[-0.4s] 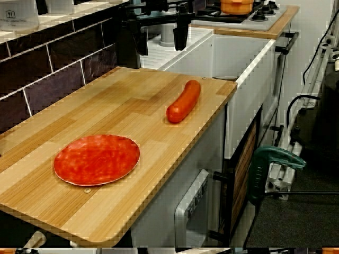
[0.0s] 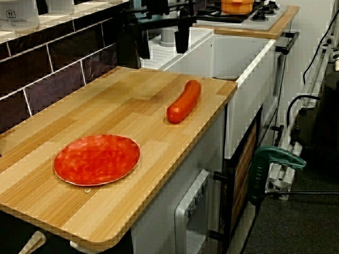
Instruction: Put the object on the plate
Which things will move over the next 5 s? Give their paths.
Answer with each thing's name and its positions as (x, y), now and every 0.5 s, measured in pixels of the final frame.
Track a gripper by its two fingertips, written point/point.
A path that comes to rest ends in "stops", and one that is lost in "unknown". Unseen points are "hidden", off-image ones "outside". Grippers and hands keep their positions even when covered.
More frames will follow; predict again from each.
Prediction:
orange-red toy sausage: (185, 102) (185, 102) (185, 102) (185, 102) (185, 102) (185, 102) (179, 92) (166, 86) (137, 105) (108, 124) (93, 137)
black robot gripper: (146, 58)/(181, 53) (155, 74)/(189, 71) (164, 89)/(197, 89) (169, 97)/(200, 99) (170, 101)/(202, 103) (171, 105)/(203, 107) (166, 96)/(195, 98) (155, 91)/(181, 92) (125, 110)/(154, 111) (96, 129)/(126, 130) (78, 141)/(111, 142)

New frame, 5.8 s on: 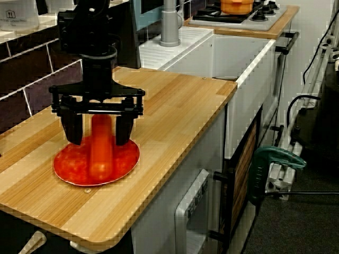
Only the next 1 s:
black robot gripper: (77, 144)/(120, 145) (79, 133)/(122, 134) (81, 122)/(124, 123)

